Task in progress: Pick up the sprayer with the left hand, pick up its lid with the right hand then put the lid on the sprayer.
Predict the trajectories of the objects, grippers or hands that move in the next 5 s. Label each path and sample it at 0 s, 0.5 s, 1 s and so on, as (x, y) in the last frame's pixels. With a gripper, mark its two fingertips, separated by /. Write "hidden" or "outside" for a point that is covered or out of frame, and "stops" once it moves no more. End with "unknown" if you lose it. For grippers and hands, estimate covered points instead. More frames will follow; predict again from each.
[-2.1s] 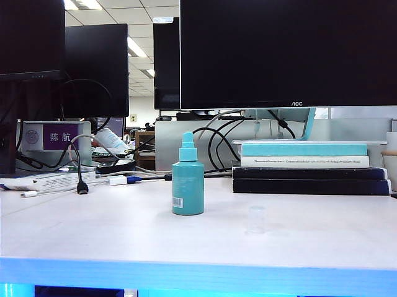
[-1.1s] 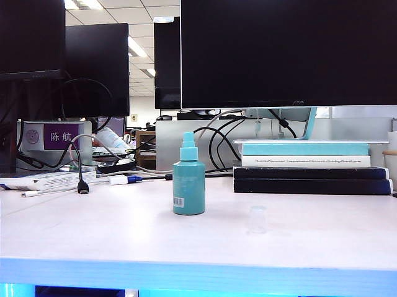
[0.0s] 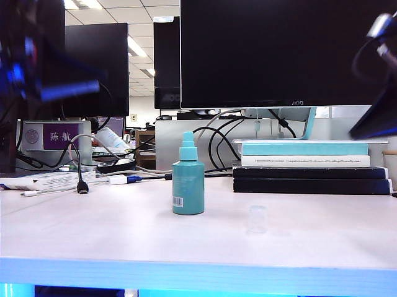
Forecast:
clear plastic lid: (257, 220) (257, 220) (257, 220) (257, 220) (257, 220) (257, 220) (262, 218) (264, 217) (264, 217) (265, 216) (267, 215)
robot's left gripper: (101, 87)/(108, 79) (132, 123)/(140, 123) (166, 143)/(171, 144) (176, 160)/(182, 162) (199, 161)/(208, 163) (202, 176)/(213, 179) (199, 187)/(207, 190) stops
robot's right gripper: (351, 133)/(351, 133) (284, 130)/(302, 142) (269, 158)/(302, 176) (253, 195)/(286, 205) (252, 214)/(286, 220) (237, 219)/(269, 222) (248, 224)/(261, 225) (249, 217)/(261, 218) (239, 195)/(261, 198) (253, 217)/(269, 218) (259, 219)/(267, 220)

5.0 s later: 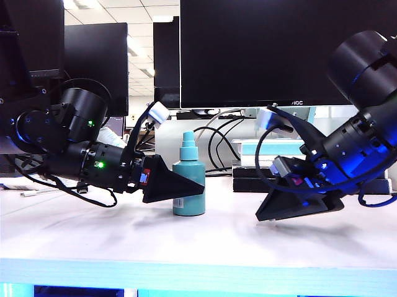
teal spray bottle: (189, 179) (190, 179) (202, 182) (213, 184) (213, 184) (215, 184) (215, 184) (214, 184) (213, 185) stops
clear plastic lid: (267, 215) (255, 167) (228, 108) (226, 110) (222, 116) (216, 122) (213, 131) (213, 135) (213, 135) (210, 136) (210, 136)
robot's left gripper: (201, 189)/(206, 193) (202, 192)/(206, 194) (214, 195)/(217, 196) (228, 197)/(230, 200) (228, 197)/(230, 200) (229, 199)/(231, 203) (229, 199)/(231, 203) (229, 199)/(231, 203) (225, 188)/(231, 190) (189, 175)/(195, 184) (123, 114)/(143, 125)
robot's right gripper: (259, 219)/(267, 220) (247, 172)/(255, 173) (218, 104)/(225, 109) (217, 109)/(224, 115) (212, 118)/(220, 124) (207, 124)/(214, 129) (204, 130)/(213, 137) (196, 126)/(222, 142) (203, 100)/(228, 116) (224, 75)/(250, 90) outside

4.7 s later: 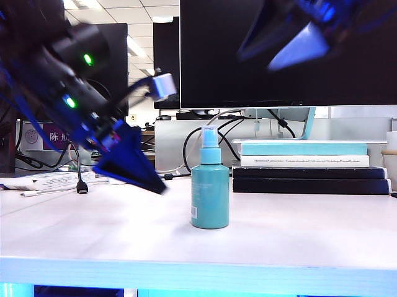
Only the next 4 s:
robot's left gripper: (164, 177)/(172, 188) (86, 65)/(113, 71) outside/(3, 25) outside outside outside outside outside outside
robot's right gripper: (239, 54)/(268, 67) outside outside outside outside outside outside outside outside

